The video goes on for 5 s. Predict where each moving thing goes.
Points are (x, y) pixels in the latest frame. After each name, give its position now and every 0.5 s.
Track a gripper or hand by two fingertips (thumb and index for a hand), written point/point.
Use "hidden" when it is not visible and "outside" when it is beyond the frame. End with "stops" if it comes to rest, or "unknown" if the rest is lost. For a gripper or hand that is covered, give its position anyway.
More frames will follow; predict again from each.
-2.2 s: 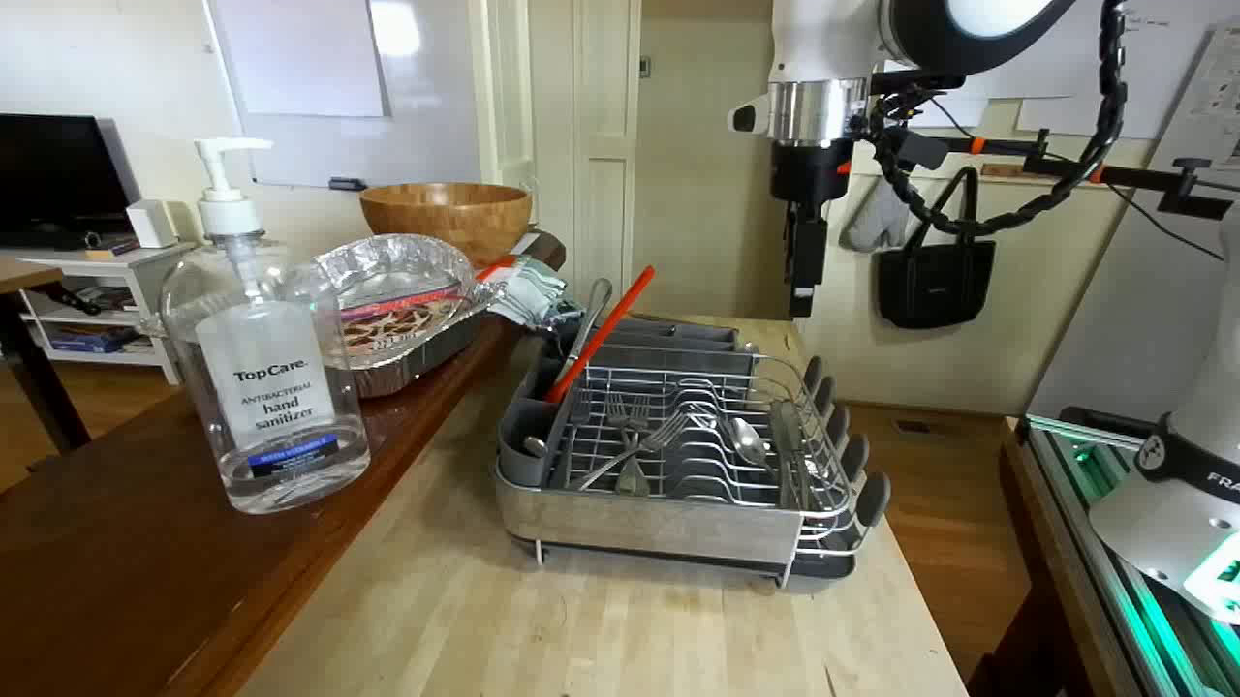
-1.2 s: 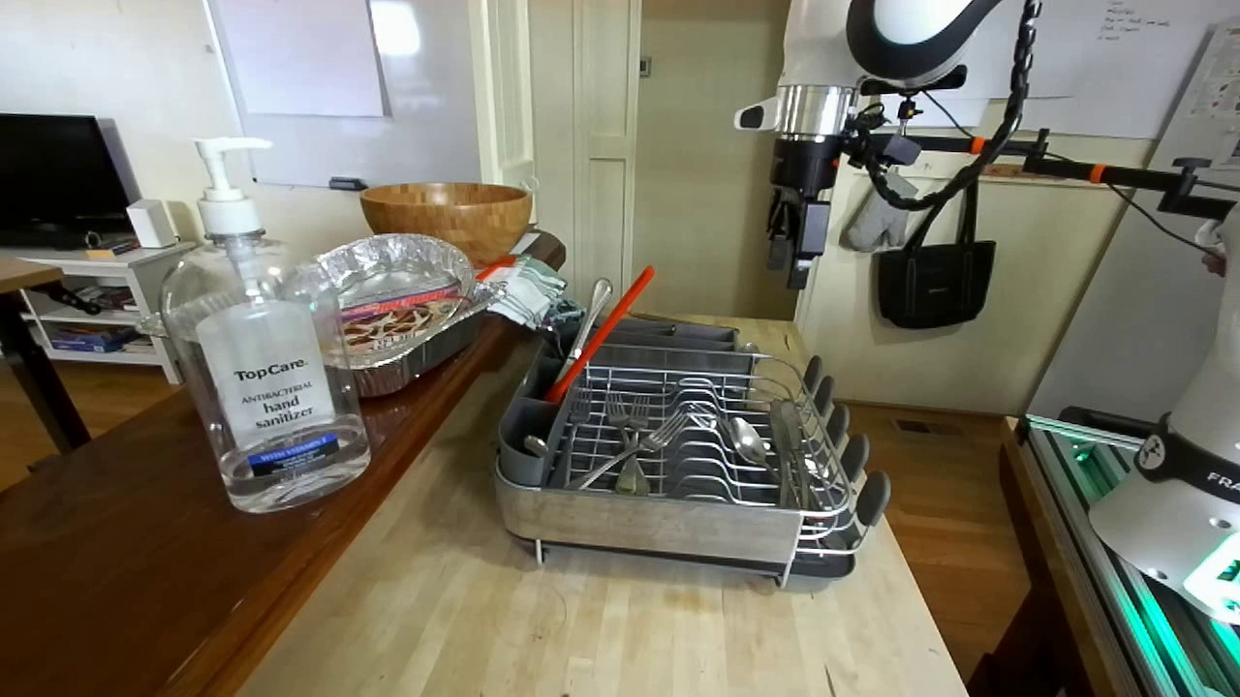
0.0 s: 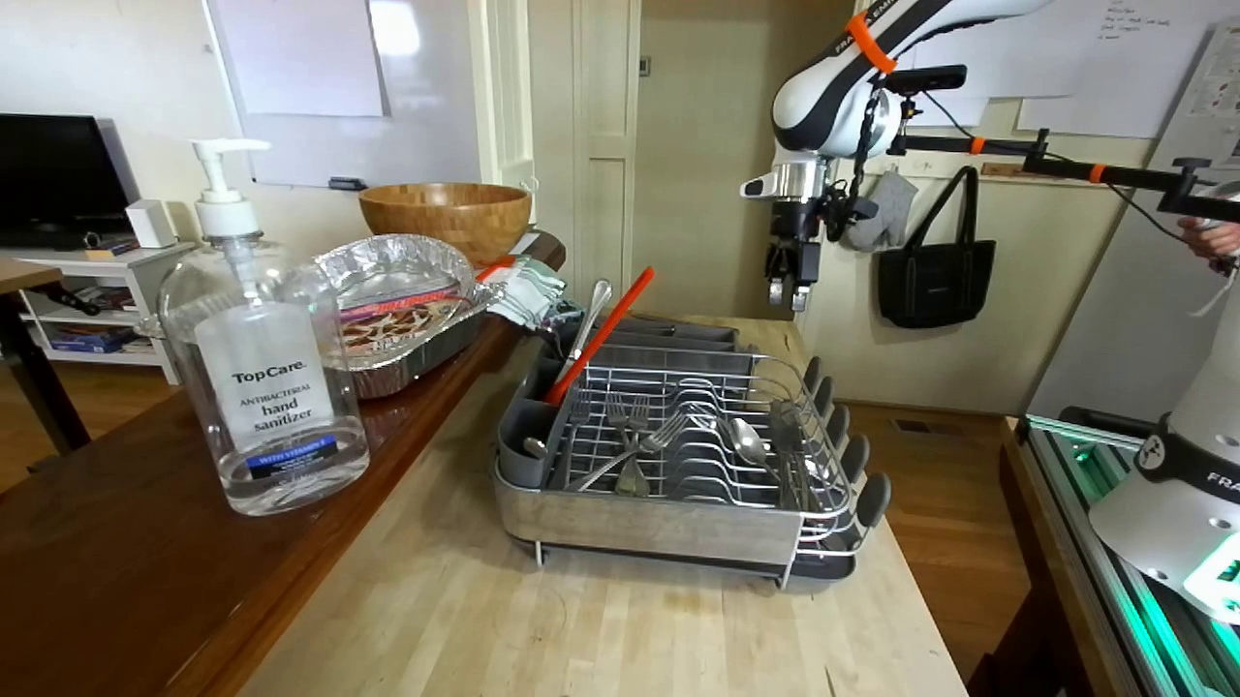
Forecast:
silver fork: (771, 391) (771, 391) (771, 391) (771, 391) (771, 391) (771, 391) (771, 391) (771, 391) (769, 387) (764, 380) (752, 352)
white VR controller: (1219, 213) (1204, 241) (1190, 269) (1176, 263) hidden hidden hidden hidden hidden hidden hidden
operator's hand: (1205, 219)/(1184, 227) (1193, 248)/(1170, 258) (1182, 277)/(1157, 288) (1172, 269)/(1139, 283) outside outside outside outside outside outside outside
gripper: (775, 306)/(797, 312) (794, 327)/(826, 331) (802, 355)/(835, 356) (791, 365)/(824, 368) (777, 355)/(805, 363) (765, 352)/(792, 362) (767, 376)/(795, 387) (763, 396)/(784, 405) (760, 403)/(765, 406) (764, 388)/(766, 389) (754, 346)/(757, 346)

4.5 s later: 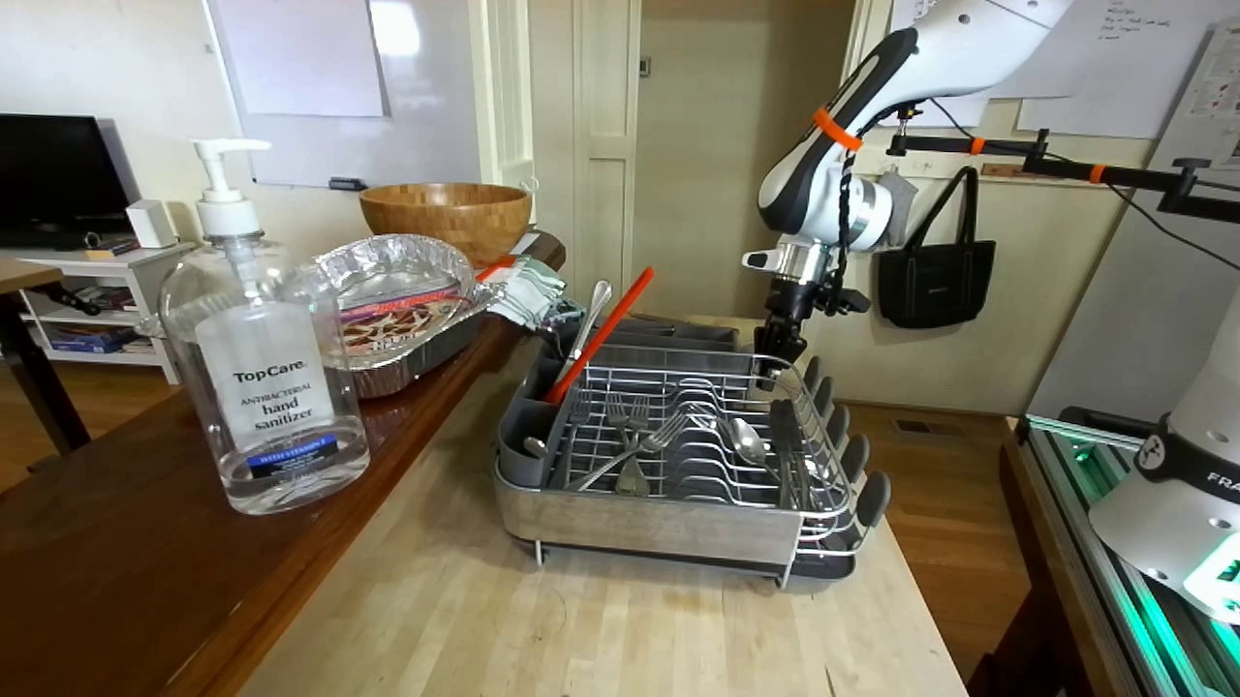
silver fork: (765, 381) (752, 354) (739, 327) (705, 308) (680, 322) (660, 341) hidden hidden hidden hidden hidden
white VR controller: hidden hidden (1230, 250) (1226, 283) (1226, 267) (1228, 233) (1230, 236) (1232, 233) (1234, 225) hidden hidden
operator's hand: outside outside (1230, 254)/(1209, 267) (1229, 280)/(1210, 298) (1227, 264)/(1208, 280) (1225, 232)/(1205, 244) (1228, 234)/(1209, 252) (1230, 231)/(1213, 245) (1234, 221)/(1221, 228) outside outside
gripper: (763, 390)/(766, 391) (756, 349)/(758, 349) (746, 334)/(748, 333) (705, 317)/(706, 317) (669, 352)/(668, 353) (660, 365)/(659, 366) (655, 373)/(654, 375) (657, 379)/(657, 382) (657, 360)/(654, 372) (677, 303)/(674, 317) (679, 301)/(692, 316)

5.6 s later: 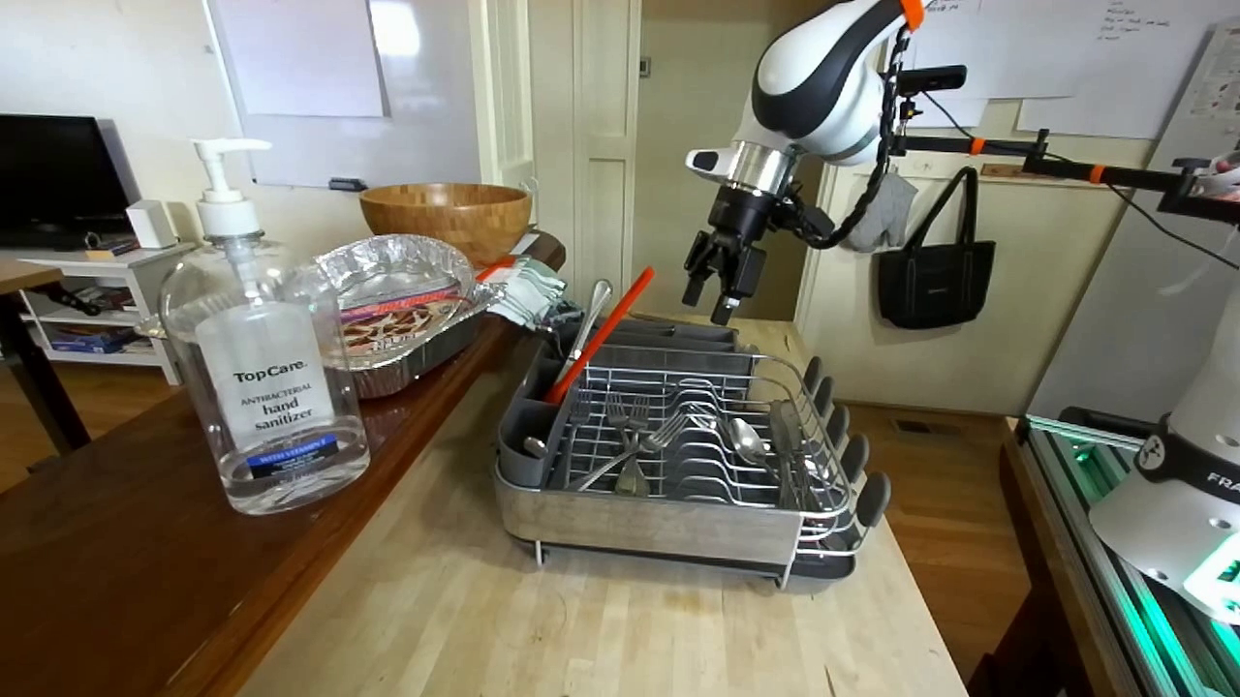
white VR controller: (1217, 176) (1220, 166) (1205, 177) (1185, 203) (1183, 218) (1191, 226) (1211, 199) (1220, 179) (1220, 180) (1219, 182) (1213, 196)
operator's hand: (1221, 165)/(1199, 184) (1222, 163)/(1200, 180) (1196, 174)/(1170, 196) (1173, 195)/(1153, 215) (1173, 212)/(1153, 228) (1183, 224)/(1160, 239) (1201, 205)/(1176, 223) (1218, 182)/(1194, 197) (1218, 178)/(1195, 195) (1217, 176)/(1195, 194) (1207, 209)/(1180, 223)
gripper: (689, 307)/(718, 325) (697, 322)/(741, 338) (723, 330)/(781, 338) (716, 348)/(775, 355) (732, 378)/(784, 392) (743, 387)/(786, 405) (734, 402)/(774, 422) (729, 400)/(771, 419) (721, 420)/(762, 440) (728, 410)/(758, 431) (735, 408)/(762, 431)

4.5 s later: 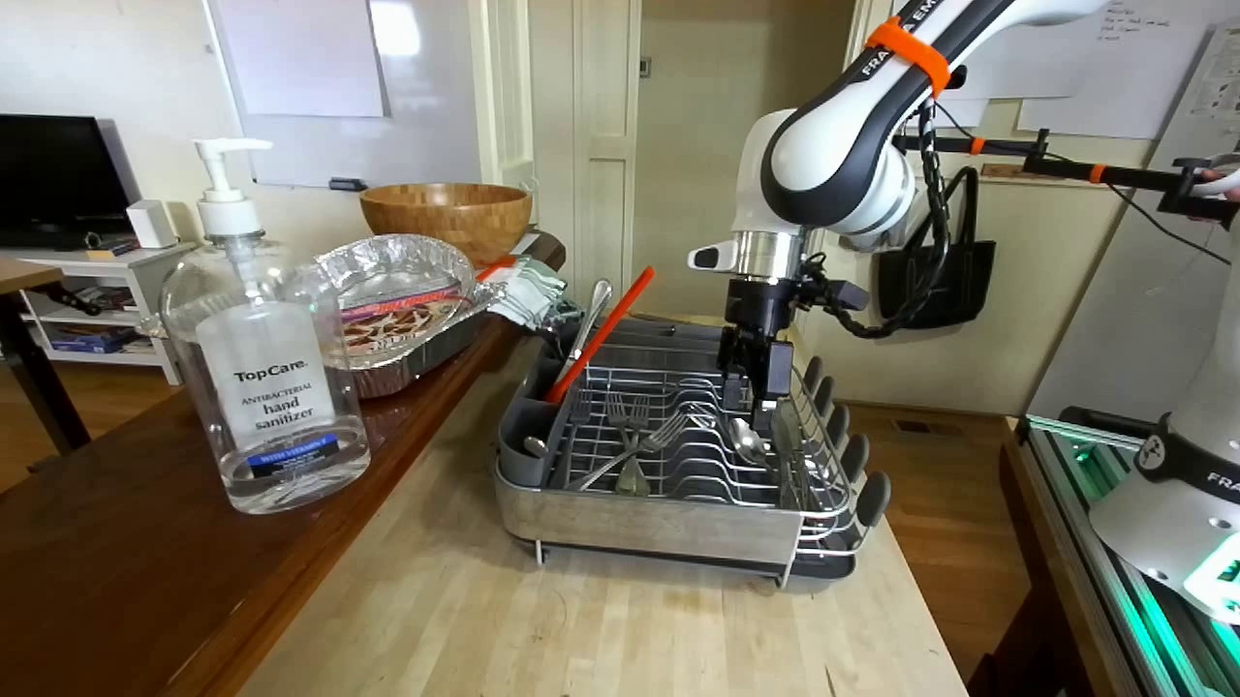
silver spoon: (773, 463) (773, 463) (773, 463) (772, 463) (772, 463) (763, 451) (746, 431) (733, 394) (736, 342) (743, 300) (757, 285)
white VR controller: (1219, 182) (1212, 197) (1193, 218) (1187, 225) (1187, 223) (1170, 203) (1143, 171) (1127, 145) (1104, 131) (1085, 127) (1095, 141)
operator's hand: (1217, 176)/(1195, 194) (1206, 210)/(1179, 223) (1183, 219)/(1157, 231) (1177, 221)/(1150, 234) (1176, 218)/(1148, 232) (1158, 201)/(1133, 217) (1131, 176)/(1109, 195) (1133, 154)/(1104, 170) (1110, 138)/(1081, 152) (1087, 131)/(1062, 146) (1096, 139)/(1075, 165)
gripper: (729, 409)/(759, 430) (735, 408)/(762, 431) (731, 417)/(767, 438) (728, 423)/(763, 443) (730, 428)/(748, 439) (732, 429)/(735, 431) (719, 394)/(721, 395) (713, 339)/(713, 340) (720, 290)/(721, 290) (732, 251)/(733, 250) (735, 231)/(736, 230)

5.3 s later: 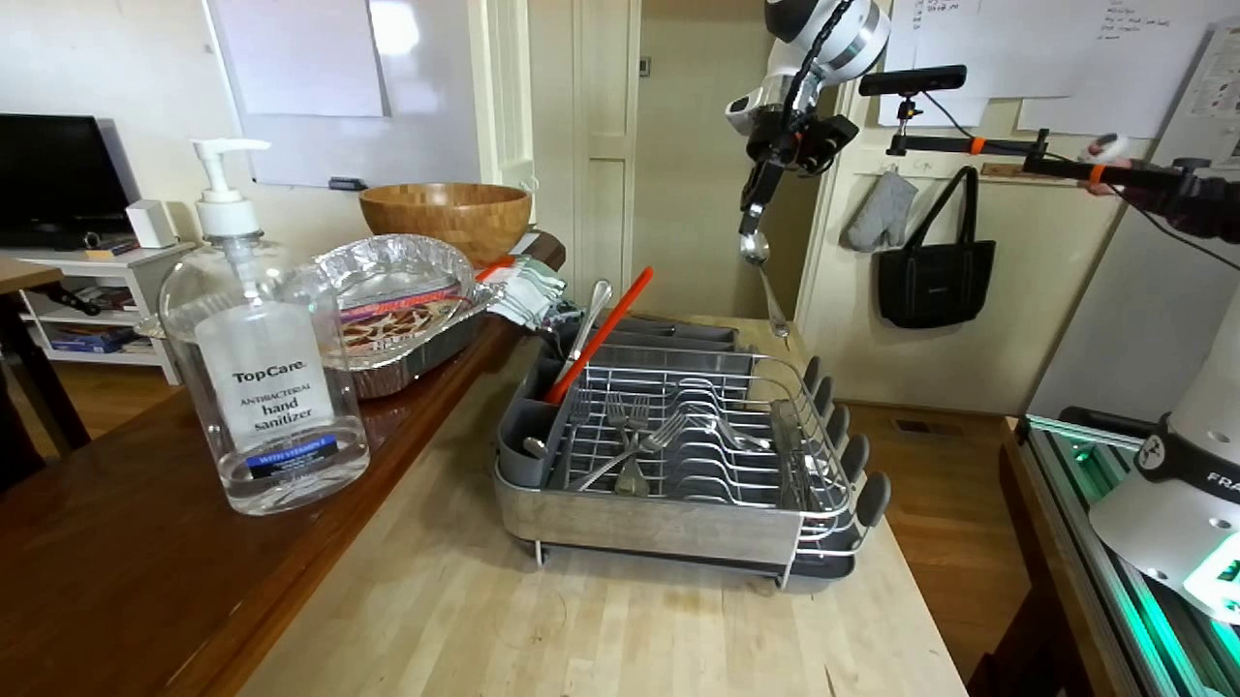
silver spoon: (765, 281) (767, 283) (769, 256) (720, 253) (705, 269) (687, 267) (675, 285) (676, 306) stops
white VR controller: (1104, 151) (1148, 202) (1138, 222) (1161, 235) (1139, 239) (1147, 246) (1149, 269) (1154, 280) (1164, 292) (1173, 306) (1180, 309)
operator's hand: (1104, 145)/(1087, 178) (1144, 196)/(1125, 218) (1134, 210)/(1112, 230) (1135, 229)/(1112, 250) (1130, 232)/(1109, 250) (1136, 242)/(1111, 257) (1143, 266)/(1116, 280) (1150, 278)/(1122, 291) (1158, 290)/(1131, 302) (1169, 304)/(1142, 318) (1174, 306)/(1147, 319)
gripper: (748, 237)/(749, 236) (748, 237)/(749, 236) (753, 205)/(755, 205) (690, 200)/(693, 200) (679, 222)/(681, 223) (659, 216)/(661, 217) (645, 235)/(648, 236) (646, 259)/(648, 260) (644, 262)/(646, 262) (654, 269)/(656, 269) (657, 266)/(659, 266)

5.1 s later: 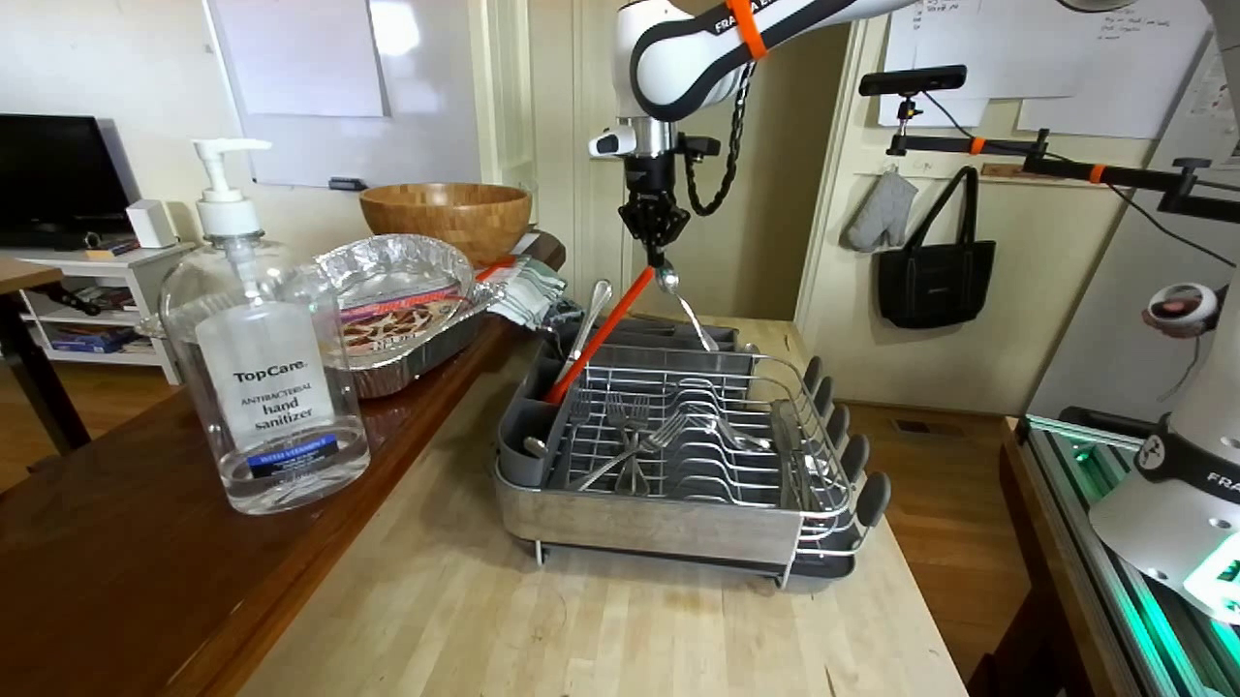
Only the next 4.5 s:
silver spoon: (684, 310) (678, 311) (673, 320) (674, 337) hidden hidden hidden hidden hidden hidden
white VR controller: (1182, 310) (1202, 205) (1203, 198) (1168, 224) (1170, 220) (1181, 210) (1199, 191) (1218, 172) (1233, 155) (1227, 152)
operator's hand: (1176, 306)/(1149, 319) (1192, 201)/(1165, 219) (1184, 202)/(1157, 220) (1157, 222)/(1133, 234) (1162, 220)/(1140, 233) (1175, 213)/(1156, 229) (1193, 193)/(1175, 211) (1212, 172)/(1194, 192) (1227, 153)/(1209, 176) (1216, 151)/(1197, 178)
gripper: (656, 265)/(659, 265) (649, 264)/(652, 264) (647, 273)/(650, 273) (645, 310)/(648, 311) (657, 326)/(672, 327) (653, 321)/(689, 323) (640, 313)/(683, 314) (665, 270)/(711, 275) (639, 277)/(681, 289) (580, 269)/(623, 296)

